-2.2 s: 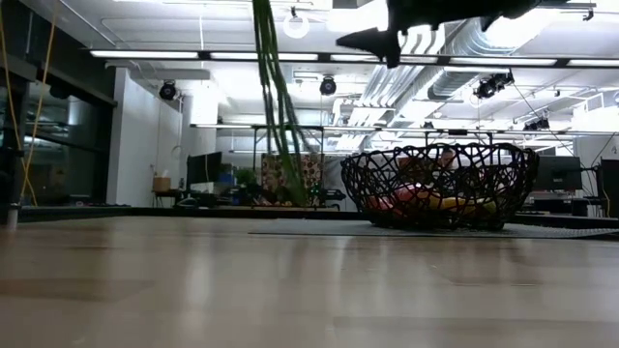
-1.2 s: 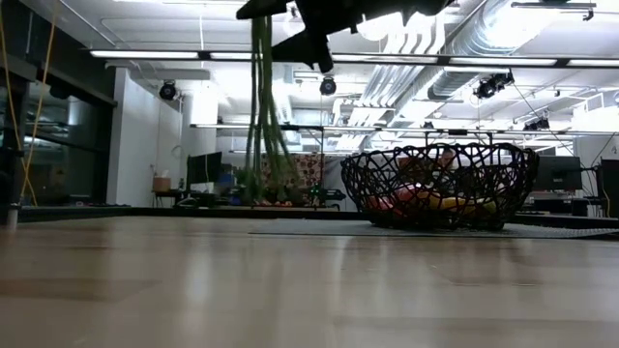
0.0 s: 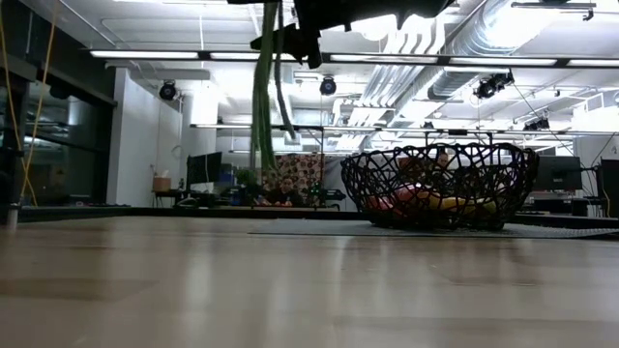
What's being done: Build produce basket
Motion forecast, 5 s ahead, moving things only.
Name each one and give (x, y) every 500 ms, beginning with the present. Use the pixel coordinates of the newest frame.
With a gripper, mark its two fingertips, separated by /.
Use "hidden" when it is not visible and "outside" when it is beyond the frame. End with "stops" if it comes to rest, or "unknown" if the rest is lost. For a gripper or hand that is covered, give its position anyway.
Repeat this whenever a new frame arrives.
bunch of green onions: (268, 63) (247, 57) (253, 53) (245, 53) (248, 55) (263, 54) (287, 51) (311, 47) (390, 42) (453, 48) (460, 87)
robot's left gripper: outside outside outside outside outside outside outside outside outside outside (410, 102)/(412, 99)
robot's right gripper: (231, 2)/(252, 44) (231, 3)/(252, 47) outside/(248, 37) (234, 8)/(245, 36) (234, 5)/(241, 24) (235, 7)/(240, 22) (237, 13)/(238, 16) (272, 30)/(272, 30) (362, 30)/(362, 31) (437, 43)/(437, 43) (450, 87)/(450, 87)

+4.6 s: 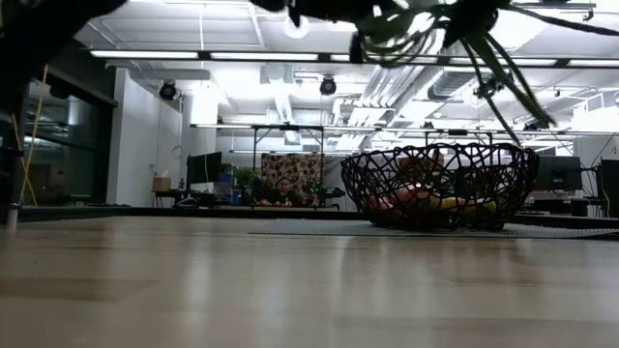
bunch of green onions: (464, 50) (459, 97) (445, 136) (430, 151) (430, 157) (430, 164) stops
robot's left gripper: (411, 21)/(413, 17) (407, 111)/(410, 109) (404, 138)/(407, 135) (393, 147)/(396, 145) (393, 148)/(395, 146) (382, 158)/(385, 156) (383, 174)/(386, 173) (376, 176)/(382, 174) (373, 176)/(386, 172) (373, 169)/(389, 164) (376, 165)/(392, 160)
robot's right gripper: (446, 47)/(446, 47) (444, 98)/(444, 98) (435, 135)/(435, 135) (430, 136)/(430, 136) (445, 166)/(445, 166) (456, 174)/(456, 174) stops

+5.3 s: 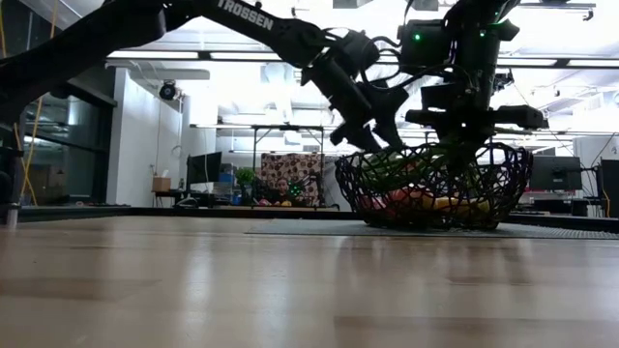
bunch of green onions: (431, 167) (432, 167) (433, 167) (434, 167) (435, 168) (436, 168) (436, 173) (435, 179) (436, 180) (436, 183) (436, 185)
robot's left gripper: (381, 155)/(396, 150) (374, 156)/(388, 155) (366, 130)/(378, 130) (343, 88)/(355, 79) (346, 23)/(359, 7) outside outside stops
robot's right gripper: (456, 175)/(455, 175) (454, 175)/(454, 175) (454, 175)/(454, 175) (454, 175)/(454, 175) (454, 175)/(454, 175) (455, 175)/(455, 175) (460, 180)/(460, 180) (460, 193)/(460, 193) (467, 194)/(453, 193) (474, 194)/(447, 190) (479, 169)/(453, 166)

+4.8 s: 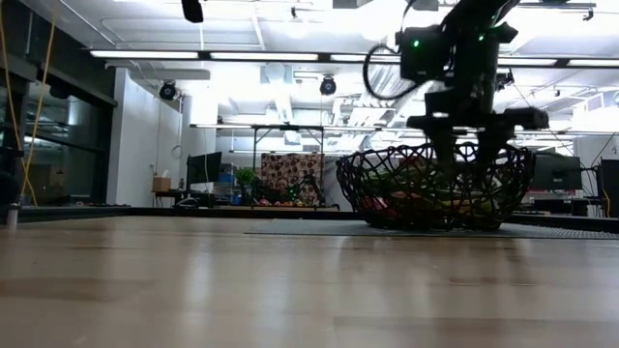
robot's right gripper: (476, 181)/(449, 178) (493, 155)/(467, 154) (525, 114)/(516, 117) (546, 118)/(547, 118) (577, 142)/(577, 142) (564, 143)/(564, 143) (543, 155)/(543, 155) (509, 160)/(509, 160) (483, 159)/(483, 159) (530, 150)/(530, 150) (509, 166)/(509, 166)

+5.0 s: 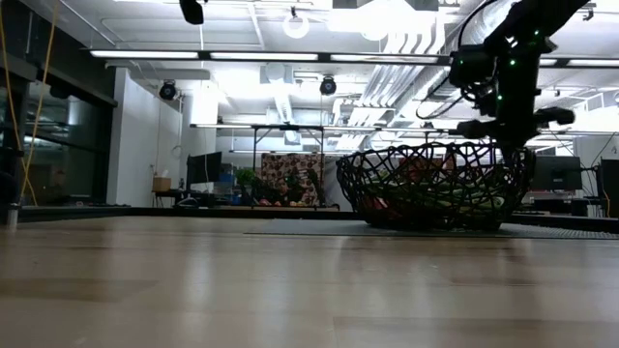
robot's left gripper: outside outside outside outside outside outside (182, 16)/(182, 16) (175, 56)/(175, 56) (175, 60)/(175, 60) stops
robot's right gripper: (509, 166)/(509, 166) (476, 162)/(476, 162) (465, 168)/(465, 168) (465, 166)/(465, 166) (424, 42)/(424, 42) outside outside outside outside outside outside

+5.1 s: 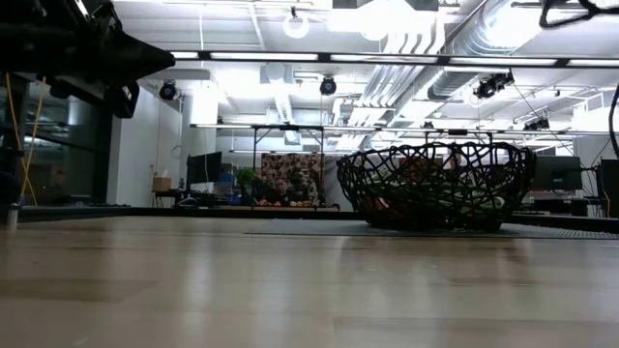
dark avocado: hidden hidden hidden hidden hidden (383, 44) (352, 3) (362, 1) (384, 47) (441, 146) (449, 182)
robot's left gripper: (175, 62)/(175, 62) (175, 62)/(175, 62) (175, 62)/(175, 62) (175, 62)/(175, 62) (176, 62)/(176, 61) (176, 55)/(176, 55) outside outside stops
robot's right gripper: outside outside outside outside outside (371, 20)/(376, 65) outside/(341, 12) outside (371, 44)/(382, 63) (438, 160)/(447, 160) (455, 204)/(442, 199)

